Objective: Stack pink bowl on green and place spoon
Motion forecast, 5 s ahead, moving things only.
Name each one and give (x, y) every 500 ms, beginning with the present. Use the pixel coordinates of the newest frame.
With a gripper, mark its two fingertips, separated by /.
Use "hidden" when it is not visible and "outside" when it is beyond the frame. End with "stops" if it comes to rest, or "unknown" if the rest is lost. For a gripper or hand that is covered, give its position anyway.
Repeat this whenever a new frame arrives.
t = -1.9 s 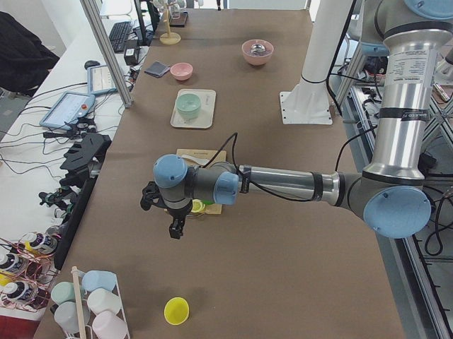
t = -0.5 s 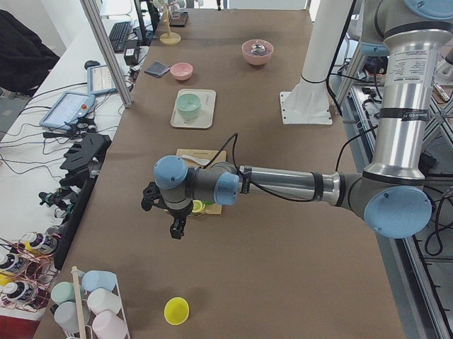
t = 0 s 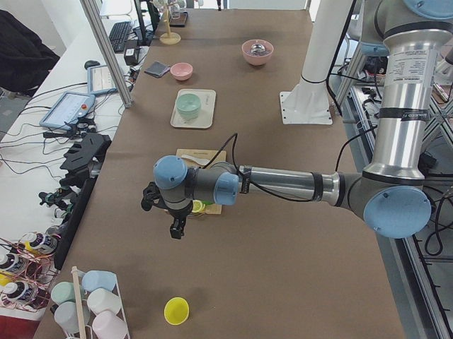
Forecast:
robot's left gripper: (181, 234)/(189, 210) (182, 234)/(189, 210) (182, 234)/(189, 210) (181, 234)/(189, 210) (181, 233)/(188, 210) (181, 234)/(188, 210) (177, 229)/(185, 205) (168, 211)/(179, 189) (165, 193)/(177, 174) stops
robot's right gripper: (219, 13)/(218, 8) (219, 13)/(218, 8) (219, 13)/(218, 8) (219, 13)/(219, 8) (219, 13)/(218, 8) (219, 13)/(218, 8) (219, 13)/(218, 7) (216, 16)/(215, 10) (212, 22)/(210, 18) (200, 36)/(199, 32) (193, 50)/(193, 46)

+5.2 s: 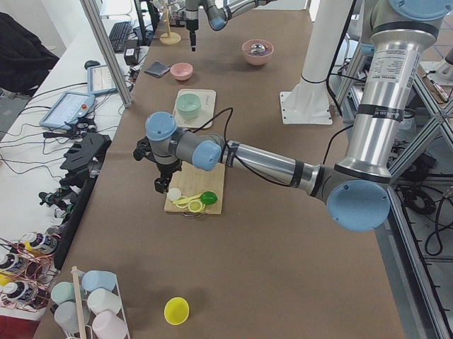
robot's left gripper: (166, 191)/(178, 171) (165, 190)/(178, 171) (165, 190)/(177, 171) (165, 190)/(177, 171) (172, 172)/(180, 154) (189, 150)/(196, 136) (189, 156)/(197, 142) (185, 161)/(193, 148) (186, 160)/(192, 151) (189, 161)/(194, 152) (191, 161)/(194, 155)
robot's right gripper: (192, 55)/(191, 50) (186, 60)/(186, 55) (184, 66)/(185, 61) (185, 67)/(185, 66) (180, 64)/(180, 64) (174, 58)/(175, 58) (175, 57)/(176, 57) (179, 72)/(179, 72) (179, 73)/(179, 73) stops

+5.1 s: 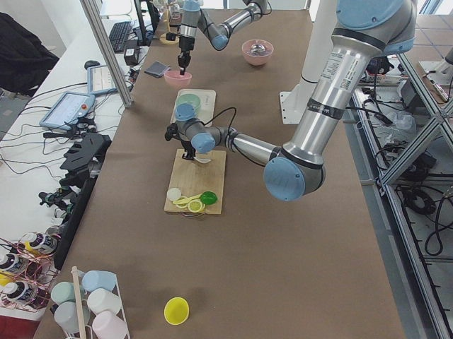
small pink bowl: (178, 78) (182, 84) (186, 90) stops
robot's left gripper: (191, 160)/(193, 156) (191, 154)/(192, 152) (185, 144)/(186, 143) (184, 143)/(184, 143) (184, 143)/(184, 143) (184, 144)/(184, 143) (184, 145)/(185, 145) (183, 151)/(186, 144) (186, 158)/(191, 147) (188, 162)/(193, 151) (189, 163)/(193, 152)
robot's right gripper: (181, 75)/(181, 75) (183, 77)/(184, 77) (189, 86)/(189, 86) stops

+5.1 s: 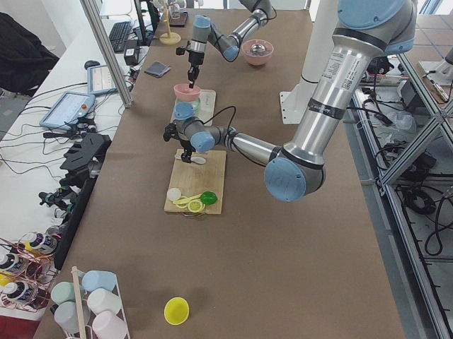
white spoon: (191, 159) (191, 159) (191, 159) (191, 159) (189, 148) (186, 137) (183, 124) (181, 106) (180, 94) (183, 94) (185, 94)
robot's left gripper: (189, 163)/(193, 153) (190, 164)/(194, 154) (192, 164)/(196, 154) (194, 162)/(196, 157) (194, 161)/(196, 156) (191, 154)/(193, 149) (189, 124)/(190, 119) (185, 97)/(187, 92) (183, 99)/(185, 94) (186, 98)/(187, 93) (189, 99)/(191, 92)
robot's right gripper: (190, 89)/(190, 89) (190, 89)/(190, 89) (190, 89)/(190, 89) (190, 89)/(190, 89) (188, 88)/(191, 87) (187, 86)/(191, 84) (189, 79)/(193, 77) (192, 70)/(193, 67) (191, 59)/(192, 57) (190, 56)/(190, 54) (189, 54)/(190, 52)

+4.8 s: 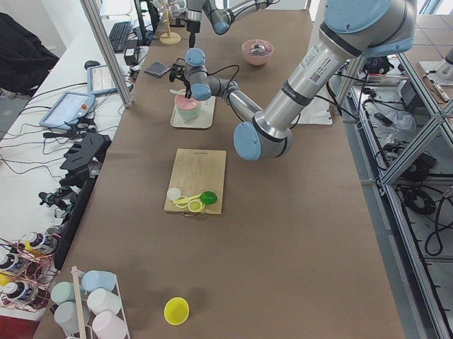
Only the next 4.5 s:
white spoon: (185, 94) hidden hidden hidden hidden (194, 103) stops
robot's left gripper: (189, 98)/(190, 93) (185, 103)/(190, 88) (171, 108)/(176, 92) (153, 136)/(160, 119) (142, 190)/(155, 171) (151, 226)/(162, 206) (165, 236)/(174, 214) (169, 232)/(177, 208) (180, 236)/(187, 212) (184, 240)/(191, 215)
robot's right gripper: (190, 55)/(190, 53) (189, 49)/(189, 47) (195, 37)/(193, 34) (202, 24)/(200, 20) (209, 14)/(207, 9) (213, 15)/(211, 9) (212, 17)/(210, 11) stops

